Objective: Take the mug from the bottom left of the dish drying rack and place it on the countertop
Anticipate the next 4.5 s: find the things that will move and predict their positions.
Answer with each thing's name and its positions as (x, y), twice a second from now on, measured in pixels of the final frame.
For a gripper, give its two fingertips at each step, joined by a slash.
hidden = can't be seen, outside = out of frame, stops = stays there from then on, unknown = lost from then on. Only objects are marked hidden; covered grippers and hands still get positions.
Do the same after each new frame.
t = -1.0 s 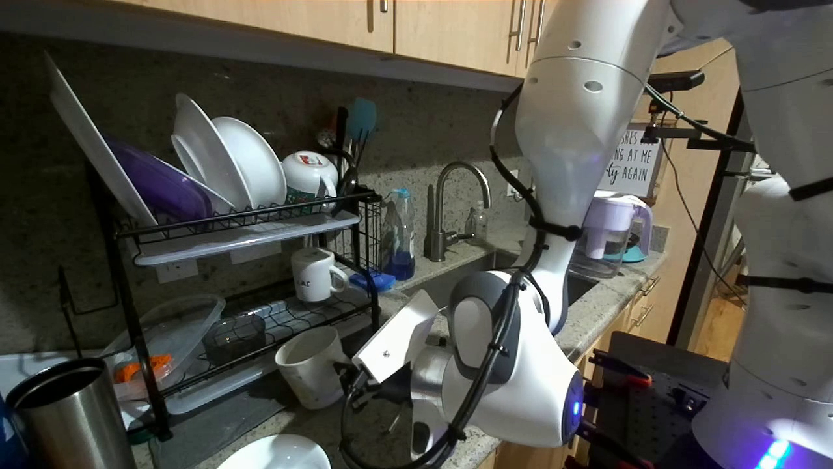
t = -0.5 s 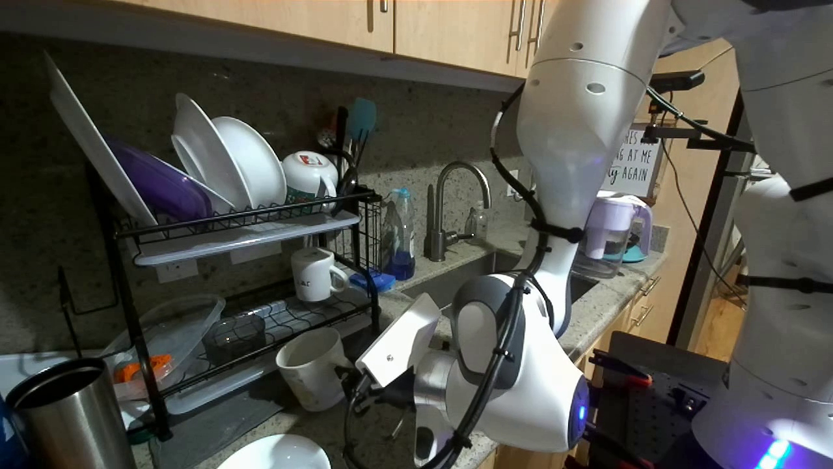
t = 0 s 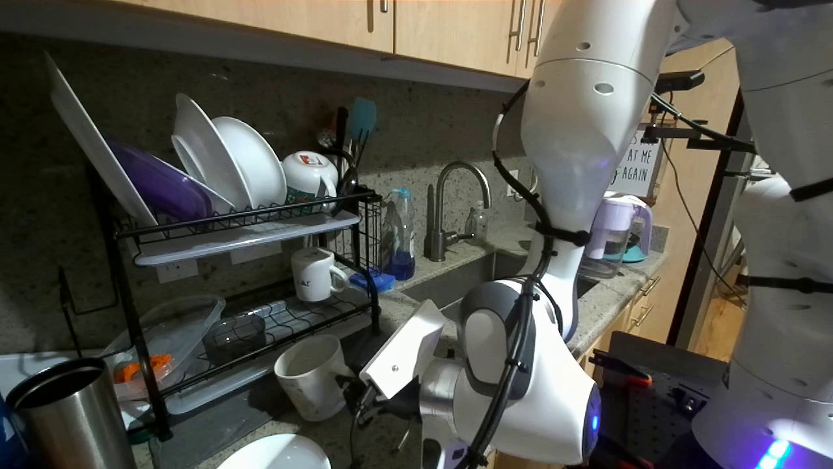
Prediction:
gripper: (342, 383)/(350, 374) (343, 386)/(351, 377) (349, 389)/(357, 381) (358, 398)/(366, 390) (357, 403)/(370, 389) (356, 417)/(388, 381) (351, 423)/(386, 381) (346, 413)/(383, 371) (337, 396)/(376, 355) (317, 379)/(357, 335)

